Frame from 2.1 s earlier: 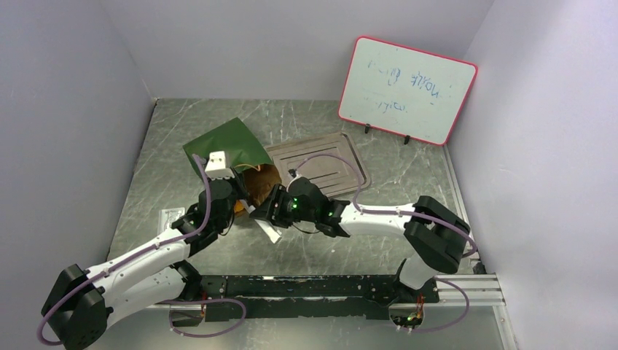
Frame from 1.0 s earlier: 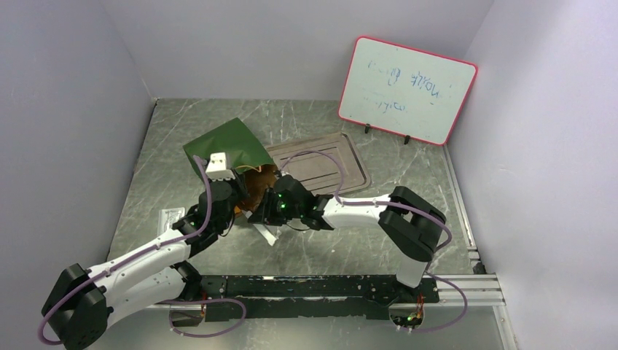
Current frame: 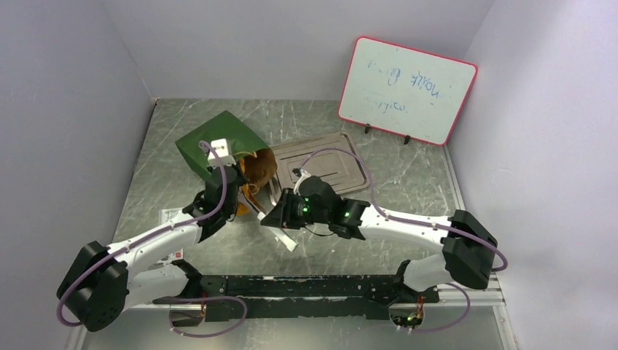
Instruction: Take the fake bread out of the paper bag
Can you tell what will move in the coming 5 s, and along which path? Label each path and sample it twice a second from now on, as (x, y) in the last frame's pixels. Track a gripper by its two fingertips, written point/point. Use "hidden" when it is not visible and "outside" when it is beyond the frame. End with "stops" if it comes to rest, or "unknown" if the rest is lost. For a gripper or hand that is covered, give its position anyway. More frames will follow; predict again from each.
green paper bag: (227, 156) (208, 141) stops
metal tongs: (266, 219) (281, 237) (295, 233) (294, 213) (297, 206) (295, 202) (294, 197) (292, 199) (286, 211) stops
long lumpy orange bread: (241, 190) (250, 199) (272, 196) (273, 178) (278, 174) (276, 172) stops
robot's left gripper: (236, 160)/(238, 160) (216, 138)/(218, 137) (211, 133)/(212, 132) (212, 132)/(214, 131) stops
robot's right gripper: (264, 223)/(268, 223) (282, 242)/(287, 242) (296, 236)/(302, 235) (294, 215)/(301, 213) (300, 212)/(306, 210) (296, 207)/(302, 206) (295, 202)/(301, 201) (292, 202)/(299, 201) (289, 200)/(301, 199) (286, 207)/(300, 204) (286, 222)/(303, 217)

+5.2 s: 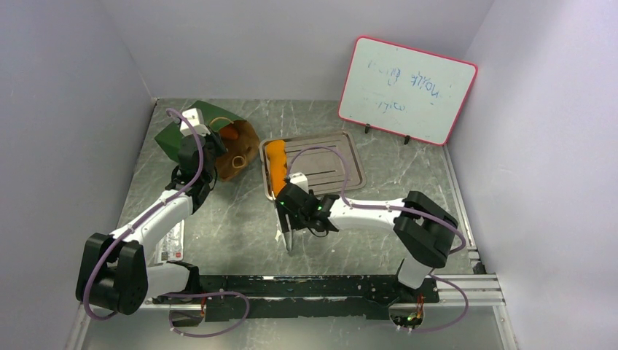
metal tongs: (284, 215) (284, 215) (284, 213) (290, 208) (299, 203) (309, 198) stops
robot's right gripper: (283, 224)/(303, 218) (283, 221)/(303, 215) (287, 220)/(295, 217) (294, 218)/(295, 218) (300, 213)/(302, 213) (317, 203)/(318, 203) (310, 200)/(327, 198) (320, 200)/(342, 199) (318, 192)/(337, 194) (312, 199)/(339, 197) (304, 208)/(331, 201)

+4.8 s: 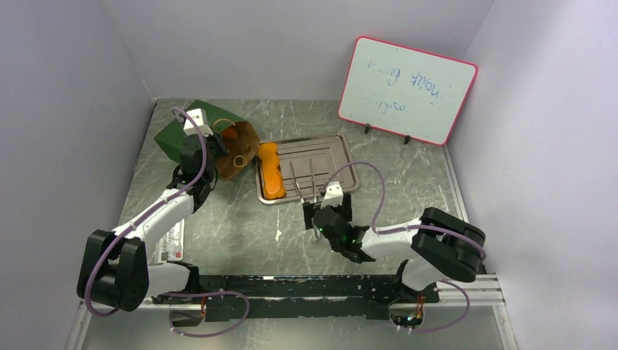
metal tongs: (310, 199) (310, 199) (310, 199) (310, 199) (308, 199) (311, 197) (293, 194) (264, 194) (239, 194) (236, 187) (234, 181)
robot's left gripper: (218, 134)/(219, 133) (218, 134)/(220, 134) (218, 134)/(220, 133) (219, 134)/(220, 134) (219, 134)/(221, 134) (219, 138)/(221, 138) (219, 143)/(221, 142) stops
robot's right gripper: (308, 209)/(335, 203) (301, 209)/(329, 202) (298, 211)/(324, 204) (299, 209)/(320, 204) (304, 206)/(310, 205) (307, 204)/(313, 203) (290, 201)/(297, 199) (260, 204)/(267, 202) (237, 202)/(243, 200) (240, 195)/(246, 194) (236, 185)/(242, 185)

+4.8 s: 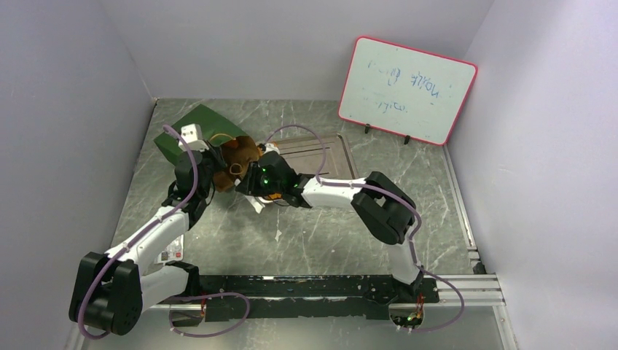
metal tongs: (235, 181) (233, 180) (232, 180) (231, 176) (226, 172) (225, 171) (241, 176) (260, 194) (284, 202) (303, 201) (305, 200)
small oval orange bread: (226, 144) (226, 144) (226, 144) (225, 144) hidden hidden (224, 151) (230, 161) (257, 163) (285, 160) (295, 162)
robot's right gripper: (237, 188)/(243, 189) (236, 188)/(242, 188) (234, 190)/(241, 191) (234, 183)/(240, 185) (229, 179)/(236, 182) (229, 177)/(232, 178) (241, 182)/(246, 183) (256, 197)/(261, 198) (285, 212)/(290, 212) (304, 206)/(311, 206) (305, 204)/(312, 204)

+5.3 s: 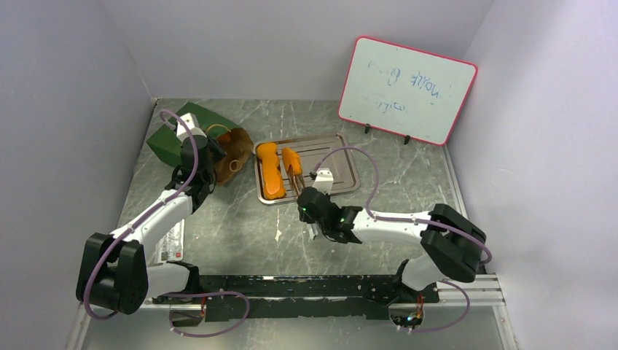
green paper bag: (199, 142) (199, 142) (199, 142) (200, 142) (201, 143) (203, 148) (204, 153) stops
metal tongs: (302, 200) (302, 203) (305, 206) (305, 210) (291, 221) (268, 205) (257, 196) (251, 187) (246, 178) (243, 172) (240, 168)
robot's left gripper: (214, 141)/(215, 140) (214, 141)/(216, 140) (215, 141)/(216, 140) (215, 141)/(216, 140) (214, 140)/(216, 139) (214, 147)/(215, 147) (213, 158)/(215, 157) (213, 160)/(215, 159) (215, 162)/(216, 161) (217, 160)/(219, 159) (219, 159)/(221, 158)
robot's right gripper: (301, 206)/(308, 206) (299, 210)/(308, 210) (301, 212)/(313, 212) (303, 218)/(313, 218) (286, 226)/(297, 225) (260, 211)/(271, 208) (251, 203)/(262, 200) (244, 196)/(255, 193) (245, 187)/(256, 185) (243, 183)/(253, 181) (242, 176)/(251, 175)

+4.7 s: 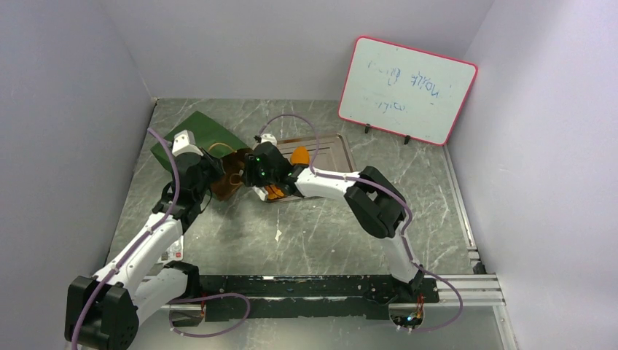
metal tongs: (241, 170) (239, 167) (247, 171) (260, 186) (275, 198) (291, 207) (315, 205) (338, 204) (332, 207) (324, 211) (316, 216)
smooth orange baguette: hidden hidden hidden (227, 152) (238, 156) (254, 158) (288, 151) (321, 143) (321, 152) (318, 159) (311, 160)
robot's left gripper: (218, 160)/(220, 159) (220, 159)/(221, 159) (219, 158)/(221, 157) (219, 151)/(220, 151) (215, 142)/(216, 141) (209, 141)/(210, 140) (199, 139)/(200, 138) (201, 137)/(202, 137) stops
robot's right gripper: (243, 179)/(253, 177) (245, 175)/(249, 174) (252, 180)/(256, 179) (259, 191)/(264, 190) (273, 209)/(279, 208) (292, 212)/(297, 211) (317, 210)/(323, 210) (336, 206)/(342, 208) (340, 214)/(346, 215) (317, 217)/(323, 218) (302, 222)/(308, 223)

